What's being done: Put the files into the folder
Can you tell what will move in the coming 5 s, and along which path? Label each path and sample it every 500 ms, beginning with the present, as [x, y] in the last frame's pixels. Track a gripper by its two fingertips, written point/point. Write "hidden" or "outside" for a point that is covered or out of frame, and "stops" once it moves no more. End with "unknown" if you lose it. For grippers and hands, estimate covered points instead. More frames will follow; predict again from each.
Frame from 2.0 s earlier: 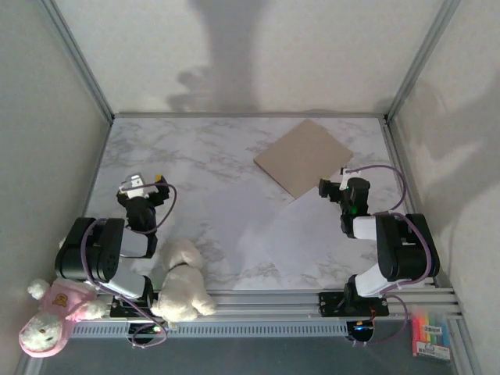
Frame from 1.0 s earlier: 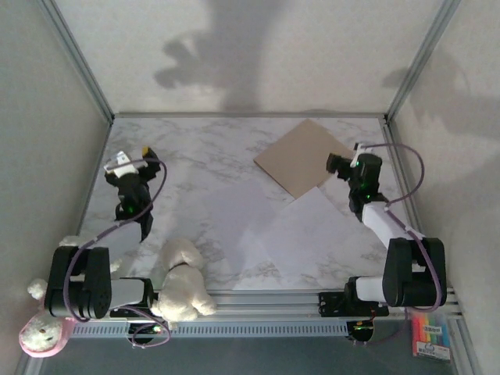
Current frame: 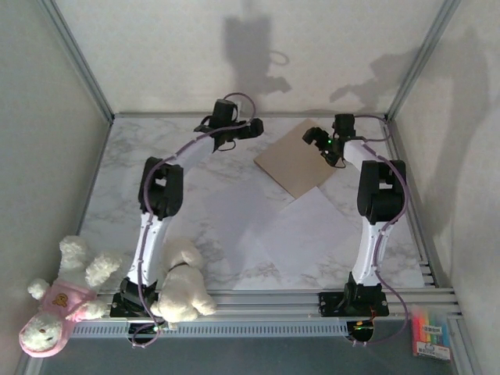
brown cardboard folder: [303, 158] [296, 156] [282, 154] [274, 154] [270, 154] stops
robot's left gripper: [240, 130]/[261, 127] [255, 147]/[273, 144] [244, 159]/[262, 156] [235, 163]/[253, 158] [235, 162]/[253, 157] [234, 162]/[252, 157] stops
robot's right gripper: [306, 140]/[322, 155] [295, 140]/[312, 155] [277, 136]/[294, 148] [263, 131]/[281, 143] [281, 143]/[298, 157] [281, 154]/[298, 168] [282, 157]/[298, 170] [282, 157]/[298, 171] [281, 159]/[297, 172] [274, 150]/[289, 163] [278, 156]/[294, 170]

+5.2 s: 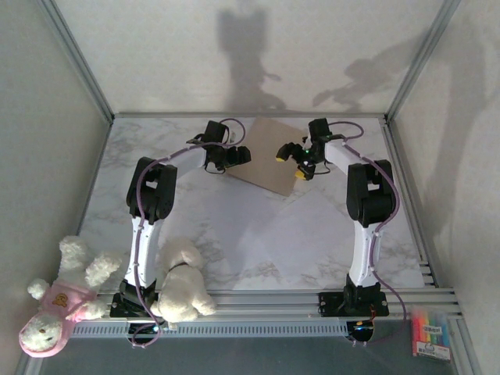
brown cardboard folder: [269, 156] [268, 155] [268, 154] [268, 152] [268, 151] [270, 148] [271, 145] [270, 142] [267, 142] [264, 141] [260, 144]
robot's left gripper: [234, 164]/[249, 160] [234, 164]/[249, 160] [233, 164]/[249, 160] [234, 164]/[249, 160] [235, 165]/[251, 160] [234, 160]/[256, 156] [231, 157]/[254, 162] [243, 149]/[265, 156] [242, 146]/[254, 149] [242, 142]/[244, 142] [222, 135]/[222, 135]
robot's right gripper: [279, 160]/[295, 174] [279, 164]/[295, 178] [278, 162]/[293, 176] [276, 158]/[290, 172] [277, 148]/[289, 161] [276, 136]/[288, 150] [271, 123]/[282, 139] [254, 115]/[265, 131] [247, 110]/[257, 127] [247, 102]/[259, 119] [280, 104]/[292, 122]

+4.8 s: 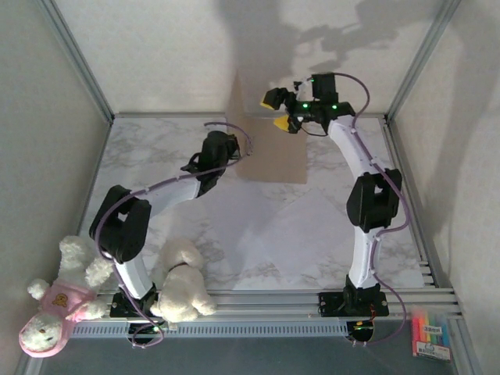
brown cardboard folder: [262, 141] [259, 149] [252, 160] [252, 166] stops
robot's left gripper: [230, 136]/[231, 136] [220, 142]/[220, 142] [205, 168]/[209, 166] [189, 170]/[203, 164] [197, 161]/[215, 153] [193, 174]/[210, 165] [192, 184]/[208, 174] [228, 166]/[247, 162] [270, 189]/[288, 190] [279, 197]/[297, 198] [290, 204]/[308, 207]
robot's right gripper: [262, 104]/[274, 121] [281, 115]/[293, 133] [282, 138]/[297, 154] [288, 163]/[306, 177] [287, 164]/[305, 177] [288, 158]/[306, 171] [288, 154]/[306, 166] [301, 158]/[320, 173] [312, 220]/[329, 241] [324, 213]/[338, 236] [344, 206]/[355, 230]

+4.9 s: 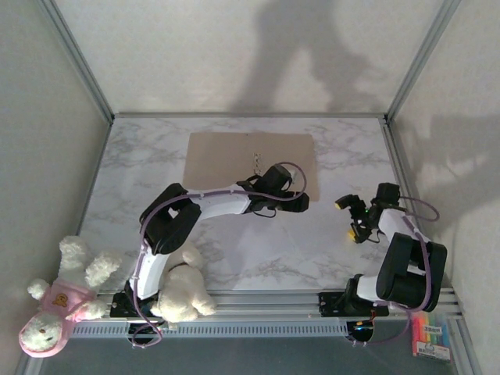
white paper sheet: [305, 227] [310, 226] [316, 226] [323, 228] [323, 228] [323, 228] [327, 226] [332, 223] [340, 220] stops
robot's left gripper: [288, 202]/[306, 204] [295, 211]/[313, 214] [300, 219]/[318, 221] [312, 239]/[329, 242] [310, 233]/[328, 237] [309, 200]/[327, 205] [307, 210]/[324, 215] [305, 219]/[323, 225] [305, 232]/[323, 237] [313, 203]/[331, 206] [314, 201]/[331, 206]
robot's right gripper: [338, 207]/[349, 231] [347, 203]/[358, 227] [347, 199]/[358, 223] [346, 204]/[357, 228] [346, 212]/[358, 236] [345, 212]/[357, 236] [346, 207]/[359, 231] [347, 201]/[360, 224] [345, 198]/[360, 220] [353, 202]/[369, 224] [353, 215]/[366, 239]

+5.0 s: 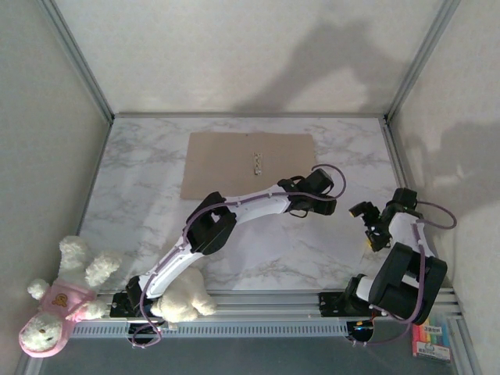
white paper sheet: [341, 220] [341, 220] [342, 219] [343, 217] [343, 216] [343, 216] [343, 215] [341, 211] [337, 205] [329, 196] [301, 175]
robot's left gripper: [314, 201]/[331, 206] [314, 204]/[330, 209] [315, 205]/[331, 210] [315, 205]/[331, 209] [314, 206]/[331, 209] [314, 209]/[330, 210] [320, 205]/[333, 205] [315, 205]/[328, 206] [320, 206]/[323, 206] [319, 180]/[319, 180] [282, 133]/[282, 133]
robot's right gripper: [353, 215]/[366, 239] [350, 217]/[363, 241] [350, 216]/[363, 240] [349, 214]/[361, 238] [349, 214]/[361, 238] [349, 214]/[361, 237] [349, 213]/[361, 237] [349, 213]/[361, 237] [348, 210]/[359, 234] [344, 184]/[352, 204] [325, 161]/[329, 176]

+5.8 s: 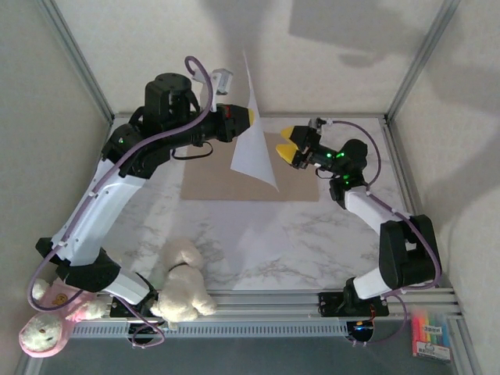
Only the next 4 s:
robot's left gripper: [253, 115]/[253, 115] [251, 119]/[251, 119] [223, 136]/[223, 136] [220, 136]/[221, 136] [221, 134]/[221, 134] [221, 134]/[221, 134] [222, 134]/[222, 134] [224, 138]/[224, 138] [224, 140]/[224, 140]
robot's right gripper: [281, 133]/[277, 147] [278, 131]/[271, 145] [280, 129]/[271, 143] [276, 134]/[271, 144] [274, 140]/[272, 147] [274, 145]/[273, 148] [274, 148]/[274, 151] [275, 151]/[275, 152] [275, 154]/[275, 155]

